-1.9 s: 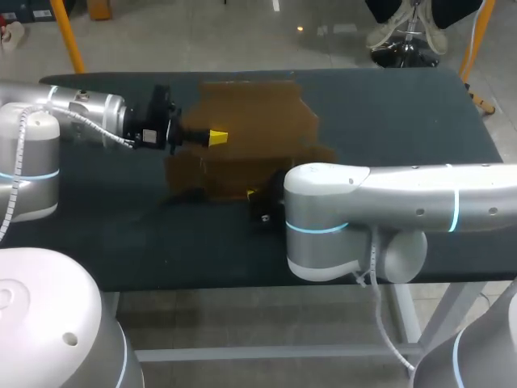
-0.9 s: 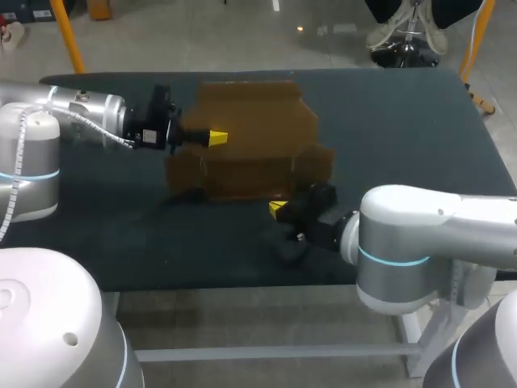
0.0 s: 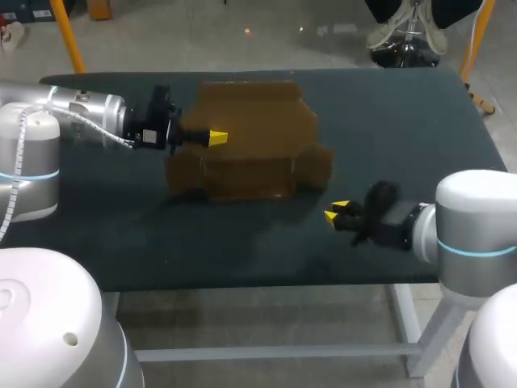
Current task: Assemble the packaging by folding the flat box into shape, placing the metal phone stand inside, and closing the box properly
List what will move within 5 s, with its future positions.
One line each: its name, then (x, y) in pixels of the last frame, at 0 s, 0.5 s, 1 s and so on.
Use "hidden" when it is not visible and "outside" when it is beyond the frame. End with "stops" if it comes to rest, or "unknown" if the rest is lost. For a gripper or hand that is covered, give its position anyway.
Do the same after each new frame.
robot's right gripper: (336, 211) (355, 201) (351, 184) (331, 173) (325, 170) (321, 172) (318, 177) (310, 184) (302, 189) (299, 188) (293, 190)

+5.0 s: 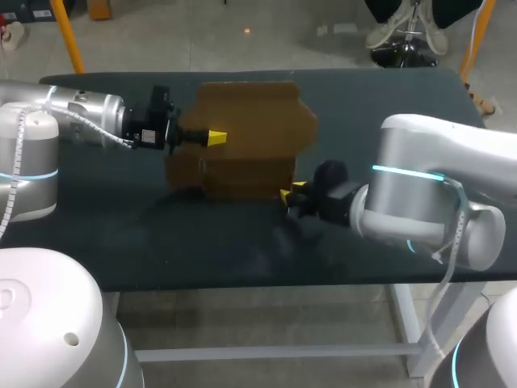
robot's right gripper: (293, 190) (297, 194) (299, 204) (310, 203) (320, 195) (312, 188) (304, 181) (298, 178) (296, 179) (294, 176) (292, 173)

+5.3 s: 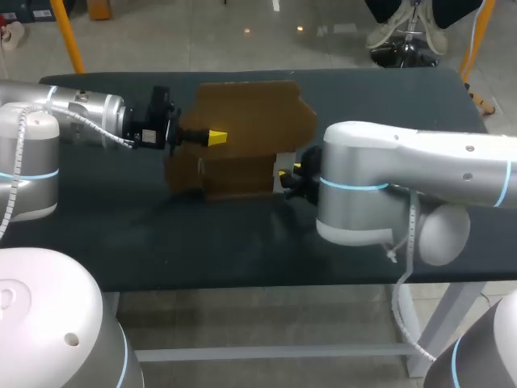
brown cardboard box: (242, 140) (242, 140) (242, 140) (241, 141) (241, 150) (258, 155) (267, 161) (275, 161) (282, 152) (288, 136) (285, 130)
robot's left gripper: (219, 135) (219, 135) (219, 135) (219, 136) (216, 131) (199, 132) (177, 129) (161, 127) (153, 124) (144, 118) (144, 117)
robot's right gripper: (292, 172) (291, 169) (293, 168) (292, 167) (290, 169) (301, 169) (308, 170) (311, 169) (311, 164) (315, 157) (313, 155)

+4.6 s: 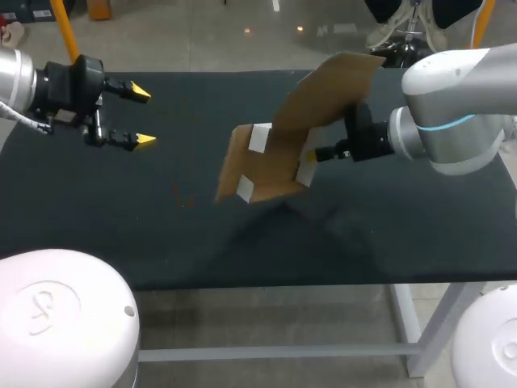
brown cardboard box: (289, 133) (283, 130) (278, 127) (272, 127) (267, 131) (266, 144) (265, 151) (264, 160) (262, 171) (261, 174) (260, 176)
robot's left gripper: (143, 117) (145, 117) (138, 120) (139, 129) (140, 127) (142, 141) (150, 148) stops
robot's right gripper: (314, 157) (313, 155) (319, 157) (321, 171) (321, 171) (324, 184) (324, 189) (325, 191) (324, 199) (321, 203) (319, 202)

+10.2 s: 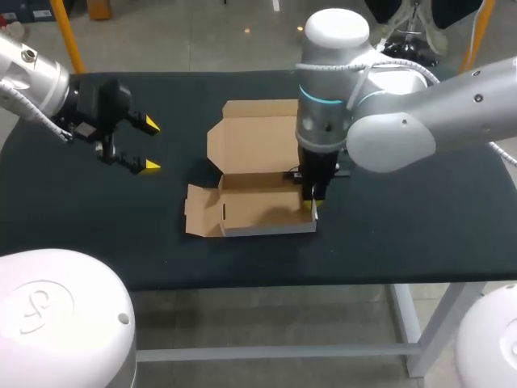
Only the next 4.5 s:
robot's left gripper: (151, 147) (152, 146) (153, 161) (151, 167) (151, 174) (168, 187) (177, 198) (182, 204) (192, 203) (203, 194)

